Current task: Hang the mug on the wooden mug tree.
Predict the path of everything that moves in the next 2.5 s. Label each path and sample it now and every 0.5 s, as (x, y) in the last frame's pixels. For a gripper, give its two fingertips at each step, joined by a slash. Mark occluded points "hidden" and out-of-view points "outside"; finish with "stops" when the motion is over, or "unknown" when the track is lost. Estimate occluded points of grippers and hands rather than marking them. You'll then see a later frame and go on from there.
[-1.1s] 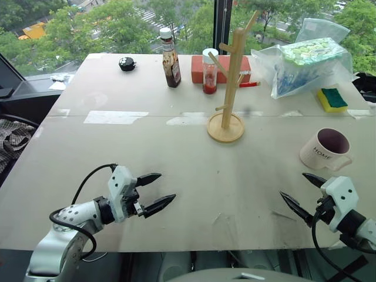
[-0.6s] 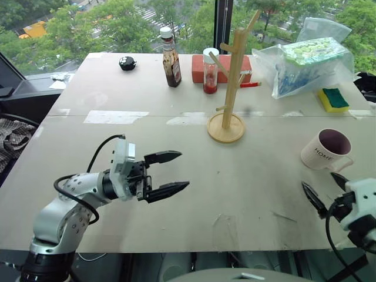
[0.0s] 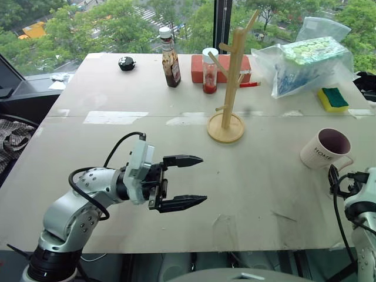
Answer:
pale pink HOME mug: (326, 150) (323, 146) (309, 137) (277, 119) (251, 111) (239, 106)
left gripper: (203, 160)/(207, 197) (199, 161)/(204, 196) (193, 154)/(201, 187) (175, 146)/(189, 174) (164, 149)/(181, 174) (158, 150)/(176, 173)
right gripper: (332, 164)/(357, 171) (335, 156)/(342, 155) (322, 145)/(327, 142) (287, 121)/(292, 113) (260, 109)/(264, 97) (247, 99)/(252, 86)

